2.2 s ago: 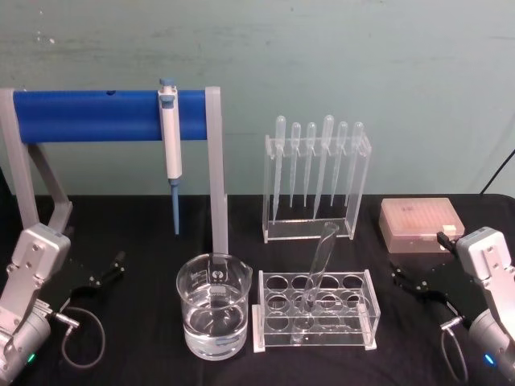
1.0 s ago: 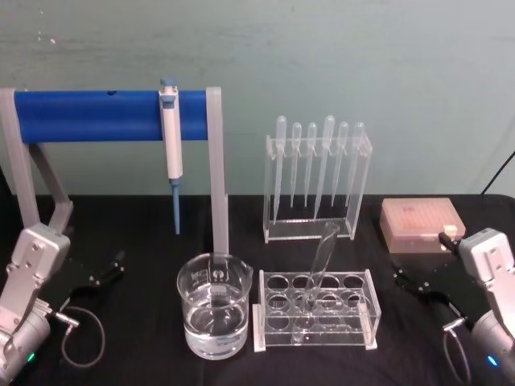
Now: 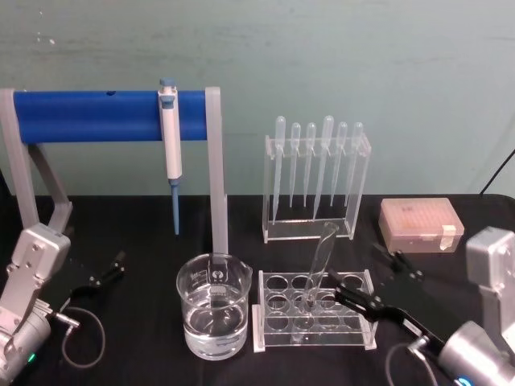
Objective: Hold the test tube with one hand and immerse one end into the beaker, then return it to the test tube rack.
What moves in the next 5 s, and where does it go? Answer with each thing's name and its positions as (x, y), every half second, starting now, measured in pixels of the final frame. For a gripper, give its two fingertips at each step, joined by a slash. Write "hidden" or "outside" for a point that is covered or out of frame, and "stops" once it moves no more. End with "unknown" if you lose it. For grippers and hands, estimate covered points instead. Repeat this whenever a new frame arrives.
glass test tube: (314, 284) (314, 284) (314, 284) (318, 280) (323, 269) (321, 251) (318, 240) (319, 240) (303, 233) (261, 217) (226, 221)
robot's right gripper: (328, 275)/(370, 249) (295, 248)/(334, 233) (296, 241)/(323, 232) (307, 237)/(316, 234) (310, 224)/(316, 221) (298, 206)/(304, 201) (294, 199)/(301, 193) (294, 199)/(301, 193) (293, 197)/(299, 191) (229, 170)/(236, 164) (192, 176)/(199, 169)

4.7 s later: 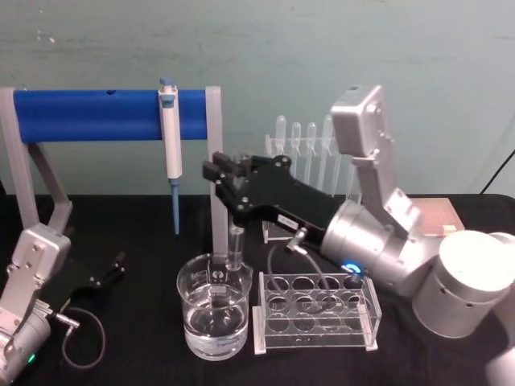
glass test tube: (238, 213) (217, 226) (214, 253) (214, 261) (214, 268) stops
robot's right gripper: (208, 169)/(214, 163) (188, 187)/(194, 180) (185, 218)/(191, 212) (186, 235)/(191, 229) stops

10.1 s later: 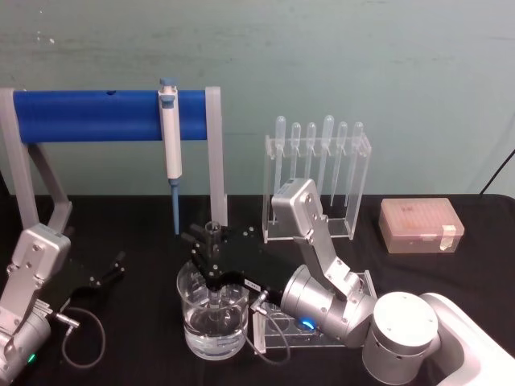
glass test tube: (214, 271) (214, 271) (214, 271) (214, 271) (214, 271) (214, 271) (214, 263) (214, 241) (231, 215) (252, 188) (299, 199)
robot's right gripper: (186, 239)/(192, 233) (186, 239)/(192, 233) (186, 239)/(192, 233) (186, 239)/(192, 233) (186, 239)/(192, 233) (186, 239)/(192, 233) (186, 238)/(192, 232) (184, 209)/(190, 203) (183, 173)/(190, 166) (216, 138)/(223, 132) (278, 152)/(285, 146)

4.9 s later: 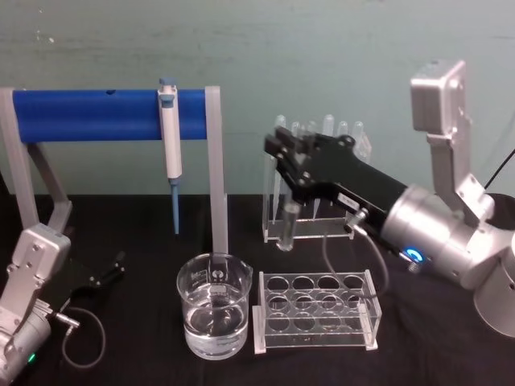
glass test tube: (295, 191) (311, 230) (308, 249) (308, 255) (307, 263) (306, 271) (304, 281) (303, 285) (305, 282) stops
robot's right gripper: (269, 142)/(276, 137) (287, 186)/(293, 180) (284, 207)/(291, 202) (284, 216)/(290, 210) (283, 224)/(289, 218) (281, 234)/(287, 229) (280, 241)/(286, 236) (275, 248)/(288, 238) (267, 235)/(299, 208) (302, 206)/(347, 173) (383, 211)/(433, 188)

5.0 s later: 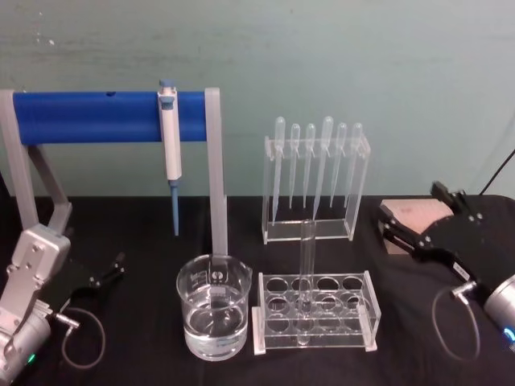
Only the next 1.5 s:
robot's right gripper: (383, 211)/(433, 188) (396, 249)/(446, 227) (390, 261)/(439, 238) (391, 260)/(440, 237)

